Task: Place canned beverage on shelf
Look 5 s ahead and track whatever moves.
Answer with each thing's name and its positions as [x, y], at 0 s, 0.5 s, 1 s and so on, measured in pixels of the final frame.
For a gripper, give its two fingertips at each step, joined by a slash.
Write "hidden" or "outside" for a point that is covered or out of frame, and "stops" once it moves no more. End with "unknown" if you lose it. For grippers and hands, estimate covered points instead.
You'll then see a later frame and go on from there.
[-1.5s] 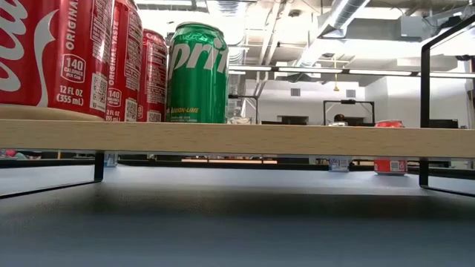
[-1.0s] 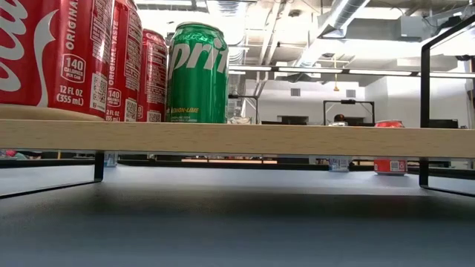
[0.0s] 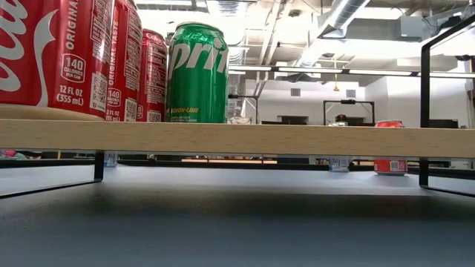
green Sprite can: hidden hidden hidden hidden [228, 15] [217, 31] [208, 39] [200, 47] stops

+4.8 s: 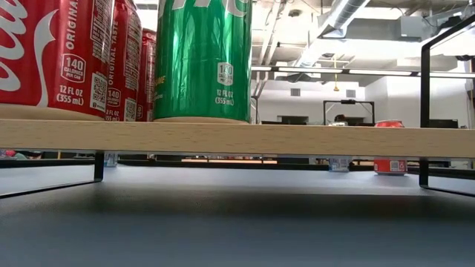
green Sprite can: [203, 47] [203, 47] [203, 47] [204, 47] [205, 46] [206, 42] [206, 39] [210, 32] [213, 35] [212, 45] [212, 45]

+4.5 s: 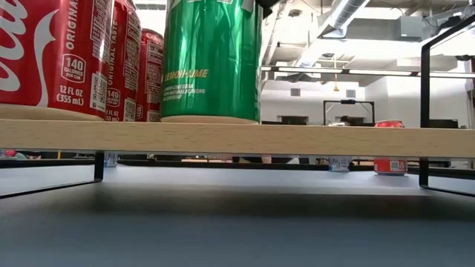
green Sprite can: [212, 45] [212, 45] [212, 45] [212, 45] [212, 45] [210, 46] [204, 48] [194, 51] [184, 54] [173, 58] [171, 59]
black gripper: [252, 16]/[264, 18] outside outside outside outside outside outside outside outside [223, 3]/[228, 6] [231, 31]/[238, 36]

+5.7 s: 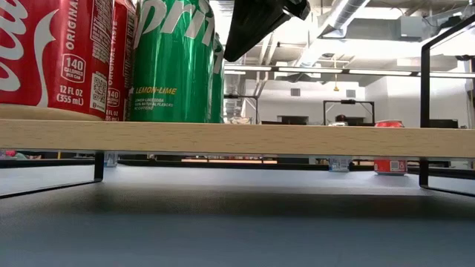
black gripper: [224, 57]/[232, 62] [224, 46]/[232, 51] outside outside outside outside outside outside outside outside outside

